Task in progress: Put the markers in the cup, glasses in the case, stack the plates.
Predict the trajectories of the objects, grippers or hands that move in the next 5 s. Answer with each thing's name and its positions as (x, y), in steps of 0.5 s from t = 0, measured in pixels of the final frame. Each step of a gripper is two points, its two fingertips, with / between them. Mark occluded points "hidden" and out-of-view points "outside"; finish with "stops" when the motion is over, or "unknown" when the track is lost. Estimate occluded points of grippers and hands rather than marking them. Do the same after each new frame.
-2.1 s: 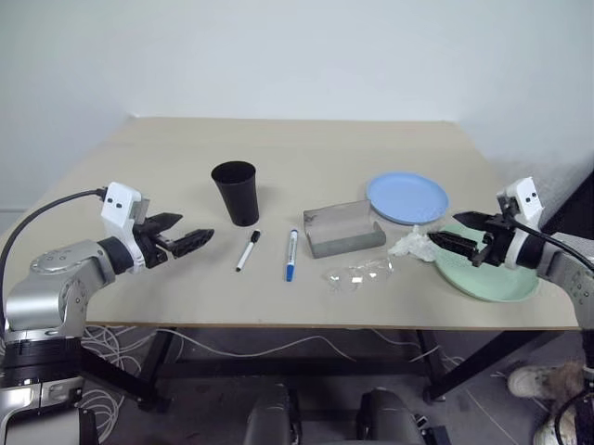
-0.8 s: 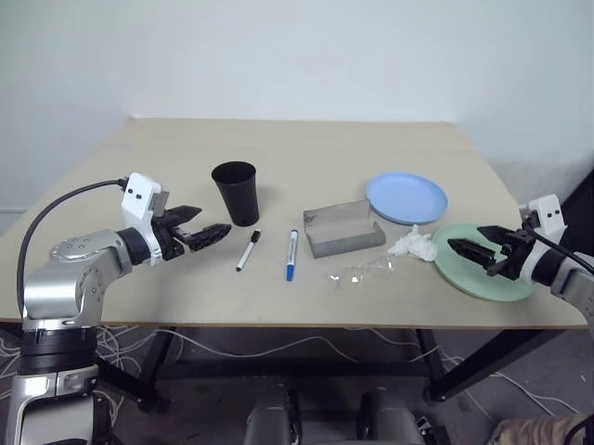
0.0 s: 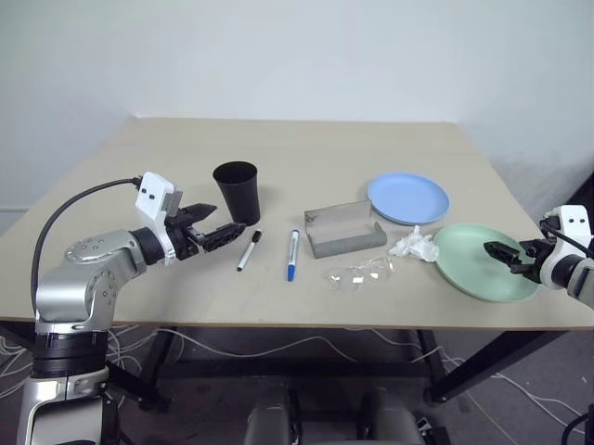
green plate: (485, 262) (486, 259) (487, 255) (482, 217) (440, 193) (401, 190) (405, 193) (409, 195) stops
crumpled white tissue: (414, 245) (414, 245) (414, 245) (414, 245) (414, 245) (414, 245) (414, 245) (414, 245) (411, 243) (413, 215) (418, 170)
right gripper: (484, 245)/(519, 243) (507, 253)/(530, 254) (528, 258)/(533, 263) (525, 228)/(528, 232) (477, 202)/(480, 205) (434, 199)/(439, 204) (413, 213)/(427, 209) (391, 226)/(415, 215) (390, 247)/(414, 234) (396, 224)/(413, 214) (403, 179)/(412, 172)

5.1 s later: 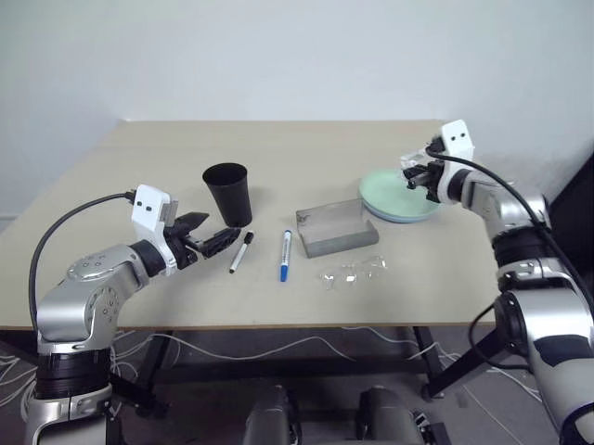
crumpled white tissue: (419, 164) (409, 186) (408, 199) stops
clear glasses: (358, 273) (358, 273) (358, 273) (358, 273) (358, 273) (359, 273) (360, 273) (361, 273) (360, 253) (354, 217) (350, 226)
left gripper: (210, 214)/(241, 229) (227, 207)/(257, 225) (259, 201)/(285, 225) (323, 215)/(337, 247) (352, 230)/(362, 265) (365, 242)/(373, 272) (364, 254)/(369, 269) (360, 260)/(364, 269) (358, 240)/(361, 248) (351, 206)/(355, 213) (344, 218)/(348, 225)
right gripper: (404, 172)/(412, 167) (402, 171)/(421, 159) (406, 172)/(436, 153) (415, 215)/(438, 186) (425, 235)/(447, 203) (430, 249)/(451, 216) (429, 251)/(450, 218) (428, 249)/(450, 217) (426, 247)/(448, 215) (422, 244)/(444, 212) (418, 243)/(439, 212)

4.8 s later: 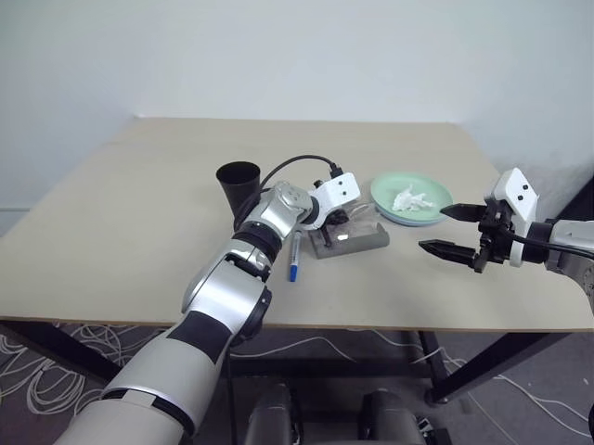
clear glasses: (351, 223) (349, 232) (350, 240) (350, 240) (350, 240) (350, 240) hidden hidden hidden hidden hidden
gray glasses case: (343, 229) (343, 229) (347, 233) (347, 233) (348, 234) (351, 241) (353, 248) stops
left gripper: (345, 214)/(349, 221) (343, 225)/(346, 233) (345, 211)/(353, 237) (329, 168)/(335, 174) (314, 198)/(319, 204) (323, 220)/(327, 227) (321, 230)/(327, 239) (310, 227)/(323, 238) (299, 224)/(319, 237) (295, 227)/(315, 240) (296, 236)/(310, 244)
right gripper: (419, 243)/(439, 211) (418, 244)/(439, 212) (417, 244)/(438, 212) (416, 243)/(437, 211) (414, 242)/(436, 210) (411, 242)/(432, 211) (405, 244)/(425, 212) (400, 245)/(419, 213) (395, 245)/(412, 213) (391, 246)/(407, 213) (390, 245)/(406, 214)

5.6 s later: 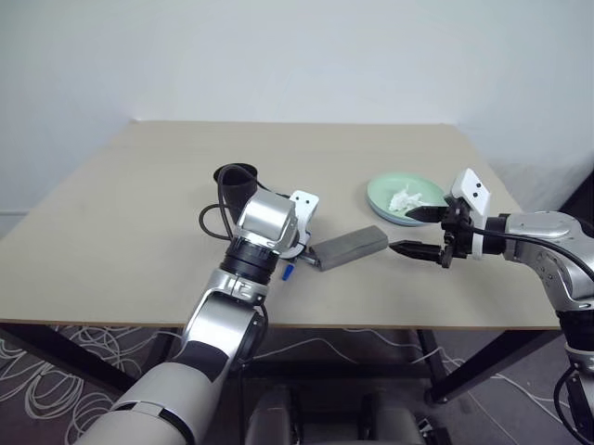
blue-capped marker: (296, 255) (298, 167) (262, 128) (240, 159) (240, 186) (240, 189) (239, 190) (239, 190) (239, 190) hidden (239, 190)
black-capped marker: hidden (254, 250) (254, 250) (254, 250) (254, 250) (254, 250) (256, 250) (260, 251) (267, 228) (273, 135) (237, 138)
left gripper: (297, 247)/(303, 249) (298, 159)/(305, 163) (260, 122)/(268, 124) (229, 131)/(257, 132) (229, 168)/(268, 171) (239, 214)/(273, 220) (247, 238)/(272, 246) (256, 240)/(271, 246) (267, 219)/(274, 223) (273, 125)/(281, 128) (228, 122)/(243, 123)

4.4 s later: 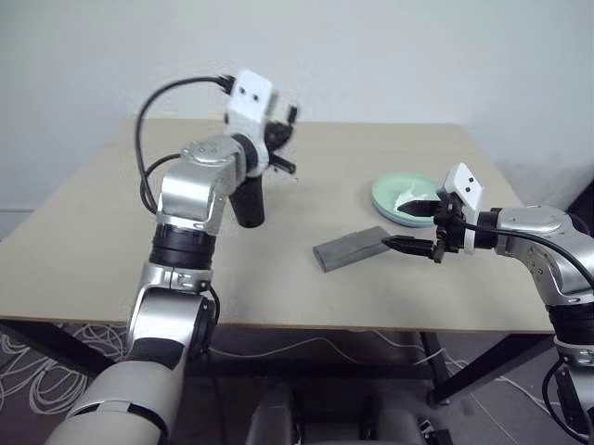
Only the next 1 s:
black-capped marker: (283, 136) (234, 128) (249, 180)
left gripper: (283, 127)/(291, 130) (230, 118)/(239, 119) (219, 138)/(260, 139)

